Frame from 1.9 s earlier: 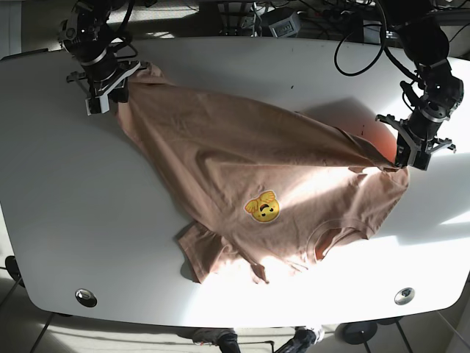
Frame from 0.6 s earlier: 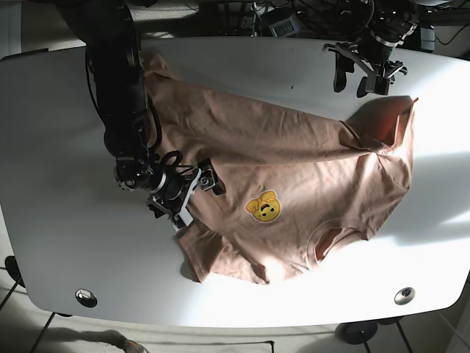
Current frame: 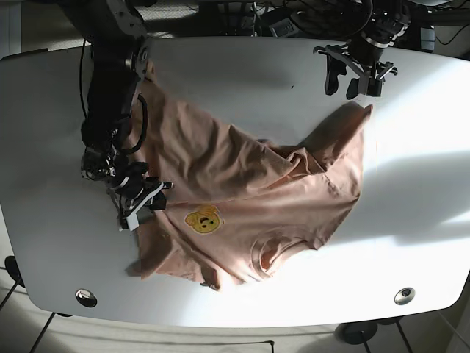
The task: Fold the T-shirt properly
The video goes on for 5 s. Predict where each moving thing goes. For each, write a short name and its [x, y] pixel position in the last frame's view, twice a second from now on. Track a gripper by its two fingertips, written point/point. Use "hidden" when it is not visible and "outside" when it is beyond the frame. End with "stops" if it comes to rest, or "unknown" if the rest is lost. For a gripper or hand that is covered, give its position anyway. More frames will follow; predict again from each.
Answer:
pink T-shirt with yellow emoji print: [236, 188] [233, 186] [230, 185] [225, 184] [220, 182] [214, 180] [239, 274] [234, 253] [271, 178] [280, 173] [270, 175]
robot's left gripper: [350, 97]/[332, 93] [315, 105]/[298, 99] [266, 134]/[251, 124] [266, 151]/[238, 134] [248, 156]/[246, 155] [296, 164]/[294, 163] [357, 343]/[355, 342] [341, 232]/[340, 231] [385, 189]/[383, 188] [420, 201]/[398, 190] [433, 163]/[409, 160]
robot's right gripper: [169, 209]/[168, 209] [184, 172]/[182, 173] [186, 212]/[183, 213] [169, 214]/[167, 215] [151, 220]/[148, 220] [130, 250]/[128, 251] outside [144, 246]/[142, 247] [181, 116]/[178, 116] [190, 180]/[157, 184] [220, 179]/[190, 185]

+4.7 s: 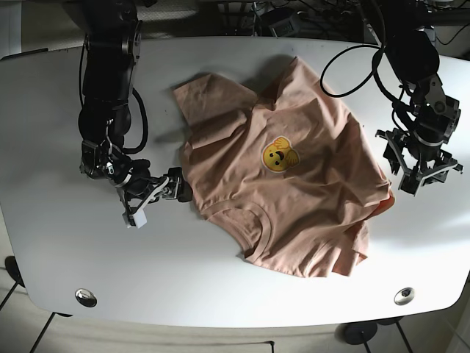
pink T-shirt with yellow emoji print: [283, 171] [261, 177] [238, 184] [233, 188] [232, 191] [238, 220] [240, 264] [224, 236] [214, 189] stops
robot's left gripper: [420, 188]/[397, 177] [444, 160]/[420, 159] [406, 139]/[385, 137] [314, 166]/[292, 153] [313, 173]/[288, 162] [319, 196]/[317, 195] outside/[383, 351] [323, 211]/[321, 209] [311, 212]/[286, 189] [369, 244]/[344, 240] [338, 222]/[317, 224]
robot's right gripper: [187, 198]/[157, 198] [229, 176]/[202, 183] [167, 209]/[165, 209] [150, 226]/[148, 227] [152, 226]/[150, 227] [126, 257]/[124, 257] outside [106, 226]/[104, 226] [102, 189]/[100, 189] stops

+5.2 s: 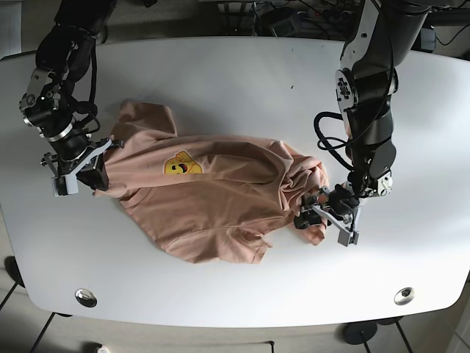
pink T-shirt with yellow emoji print: [213, 189] [225, 196] [230, 215] [230, 286] [242, 227] [246, 174] [241, 149] stops
robot's left gripper: [323, 223]/[303, 225] [372, 224]/[371, 224] [406, 258]/[405, 258] outside [438, 265]/[437, 265] [426, 126]/[425, 126] [427, 115]/[414, 114] [425, 147]/[405, 146] [425, 148]/[406, 147] [427, 154]/[407, 155] [408, 164]/[388, 172]
robot's right gripper: [102, 189]/[101, 189] [83, 191]/[82, 191] [67, 236]/[65, 235] outside [94, 241]/[92, 241] [99, 121]/[97, 121] [95, 105]/[86, 105] [107, 192]/[73, 191] [116, 210]/[87, 208] [142, 212]/[115, 210] [133, 207]/[132, 207]

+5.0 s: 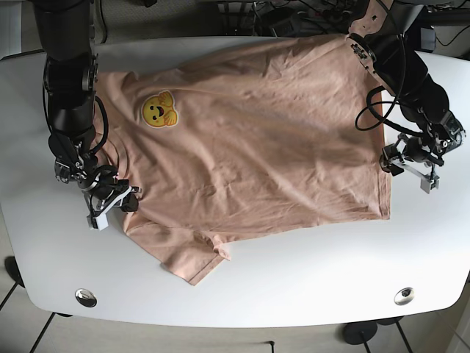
pink T-shirt with yellow emoji print: [242, 149] [241, 149] [245, 140] [236, 199] [222, 327] [230, 248] [232, 190] [227, 173] [227, 171] [226, 168] [229, 166]
robot's left gripper: [408, 164]/[388, 172] [365, 177]/[360, 178] [382, 199]/[381, 199] [378, 282]/[376, 282] outside [375, 255]/[374, 255] [387, 157]/[386, 156] [403, 137]/[381, 127] [421, 147]/[397, 140] [384, 127]/[366, 120] [392, 127]/[377, 121]
robot's right gripper: [133, 207]/[132, 207] [134, 207]/[132, 207] [124, 201]/[122, 201] [97, 259]/[95, 259] outside [97, 234]/[95, 234] [106, 134]/[104, 134] [115, 104]/[96, 109] [98, 105]/[61, 109] [110, 87]/[86, 89] [73, 90]/[62, 90]

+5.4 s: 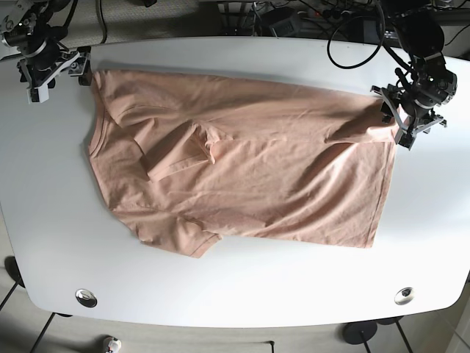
pink T-shirt with yellow emoji print: [236, 160] [236, 160] [236, 160] [240, 137] [240, 129] [239, 129] [239, 129] [239, 129] [239, 127] [238, 123] [237, 119]
robot's left gripper: [402, 132]/[387, 124] [423, 123]/[401, 118] [408, 122]/[400, 121] [411, 80]/[407, 79] [433, 112]/[412, 107] [400, 189]/[380, 182] [394, 190]/[374, 183] [413, 208]/[384, 216] [395, 214]/[369, 223] [358, 214]/[356, 214] [384, 200]/[383, 200]
robot's right gripper: [87, 85]/[54, 85] [116, 81]/[86, 81] [106, 81]/[103, 81] [103, 61]/[100, 61] [90, 88]/[55, 89] [101, 186]/[70, 188] [128, 199]/[101, 199] [130, 191]/[121, 191] [127, 190]/[126, 190] [126, 192]/[124, 192] [102, 188]/[100, 189]

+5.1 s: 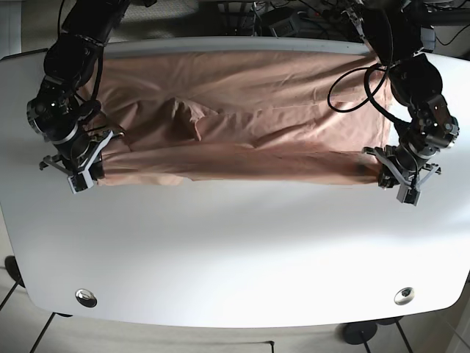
pink T-shirt with yellow emoji print: [236, 118] [232, 96] [229, 95] [229, 95] [229, 94] [230, 94] [231, 94] [232, 111] [231, 135] [230, 135] [217, 136]
robot's left gripper: [387, 190]/[385, 189] [382, 114]/[380, 113] [392, 113]/[375, 108] [385, 108]/[370, 104] [385, 109]/[370, 104] [385, 109]/[370, 106] [388, 122]/[372, 118] [371, 119]/[356, 116] [412, 153]/[389, 151] [391, 127]/[370, 130] [359, 140]/[354, 139]
robot's right gripper: [99, 179]/[96, 179] [88, 127]/[86, 128] [104, 117]/[64, 121] [141, 145]/[115, 149] [129, 157]/[127, 157] [93, 98]/[91, 98] [119, 103]/[89, 109] [131, 128]/[124, 129] [122, 148]/[115, 149] [122, 145]/[116, 146] [126, 145]/[119, 146]

